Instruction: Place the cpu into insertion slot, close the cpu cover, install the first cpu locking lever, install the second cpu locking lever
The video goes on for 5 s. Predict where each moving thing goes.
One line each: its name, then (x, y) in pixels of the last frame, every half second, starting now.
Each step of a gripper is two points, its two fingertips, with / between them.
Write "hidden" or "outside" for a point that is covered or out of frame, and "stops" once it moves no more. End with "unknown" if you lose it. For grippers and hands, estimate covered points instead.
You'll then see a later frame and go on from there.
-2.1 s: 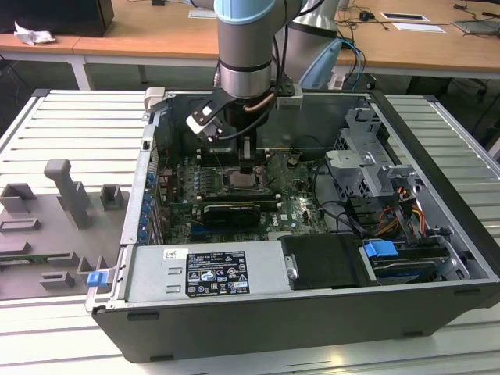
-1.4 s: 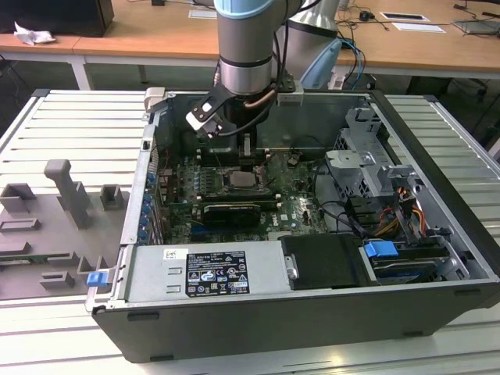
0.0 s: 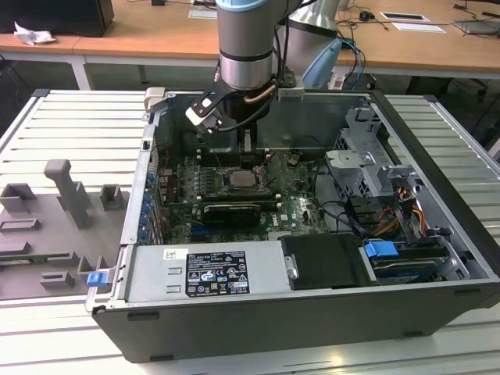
gripper: (247, 171)/(247, 171) (247, 168)/(247, 167) (247, 165)/(247, 164) (249, 161)/(249, 161) (253, 160)/(253, 160) (255, 158)/(255, 158) (259, 155)/(259, 154) (263, 152)/(263, 152) (264, 152)/(264, 152) (265, 152)/(265, 152) (270, 152)/(269, 152)

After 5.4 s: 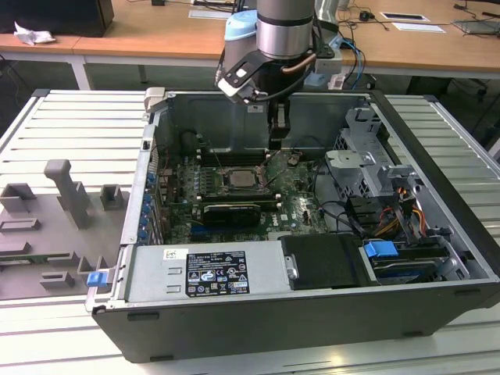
gripper: (274, 152)/(274, 151) (281, 151)/(281, 151) (287, 151)/(287, 151) (291, 151)/(291, 151) (293, 154)/(293, 153) (294, 155)/(294, 155) (292, 160)/(292, 160) (289, 163)/(289, 163) (285, 163)/(285, 163) (281, 163)/(281, 163) (280, 163)/(280, 163)

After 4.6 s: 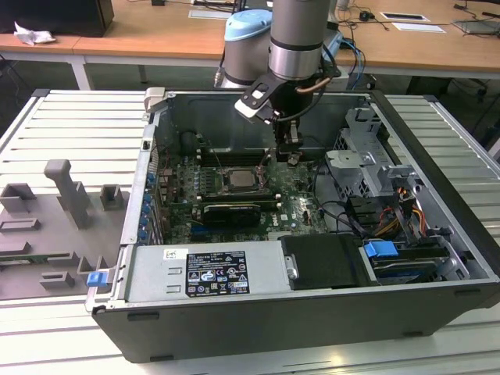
metal cpu socket cover: (266, 166) (264, 166) (263, 166) (262, 166) (262, 166) (261, 166) (259, 166) (254, 171) (248, 175) (244, 178) (244, 178)
gripper: (281, 163)/(281, 163) (279, 163)/(279, 163) (278, 163)/(278, 163) (276, 164)/(276, 163) (274, 164)/(274, 164) (272, 164)/(272, 164) (270, 164)/(270, 164) (266, 165)/(266, 164) (263, 165)/(263, 165) stops

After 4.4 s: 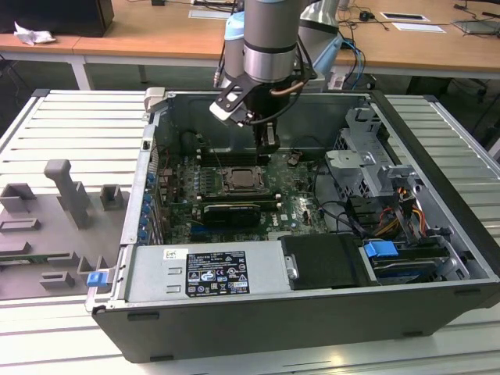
gripper: (261, 165)/(261, 165) (260, 166)/(260, 165) (259, 166)/(259, 166) (258, 167)/(258, 167) (253, 168)/(253, 167) (243, 168)/(243, 168) (241, 168)/(241, 168) (240, 168)/(240, 168) (239, 167)/(239, 167) (239, 164)/(239, 164) (240, 159)/(240, 159)

